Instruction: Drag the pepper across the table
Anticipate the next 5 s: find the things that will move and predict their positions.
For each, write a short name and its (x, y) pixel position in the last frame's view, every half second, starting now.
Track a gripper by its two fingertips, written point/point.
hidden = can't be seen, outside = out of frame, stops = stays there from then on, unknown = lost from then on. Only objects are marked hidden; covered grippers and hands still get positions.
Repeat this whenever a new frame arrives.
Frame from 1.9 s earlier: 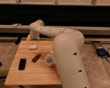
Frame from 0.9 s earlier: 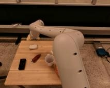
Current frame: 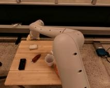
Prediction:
robot's right gripper: (27, 41)/(38, 39) (27, 41)/(38, 39) (27, 41)/(38, 39) (24, 43)/(36, 41) (23, 49)/(35, 45) (23, 54)/(35, 50) (24, 57)/(36, 53) (25, 60)/(37, 56) (28, 58)/(39, 55) (29, 57)/(40, 56) (30, 57)/(41, 56)

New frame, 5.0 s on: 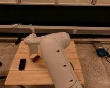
dark red pepper: (36, 58) (36, 58) (36, 58) (36, 58) (36, 58) (35, 59) (34, 58) (33, 57) (32, 57) (30, 56) (28, 55)
robot's right gripper: (30, 57)/(41, 56) (31, 57)/(41, 57) (33, 57)/(41, 57) (36, 57)/(38, 57) (35, 56)/(36, 56) (34, 56)/(35, 56) (33, 56)/(34, 56) (31, 55)/(32, 54) (30, 54)/(31, 54) (28, 53)/(29, 53) (26, 53)/(27, 53)

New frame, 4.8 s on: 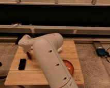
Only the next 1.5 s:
dark red pepper: (29, 55) (27, 55) (26, 55) (25, 54)
robot's right gripper: (27, 53)/(28, 53) (25, 52)/(26, 52) (23, 53)/(25, 52) (19, 53)/(27, 52)

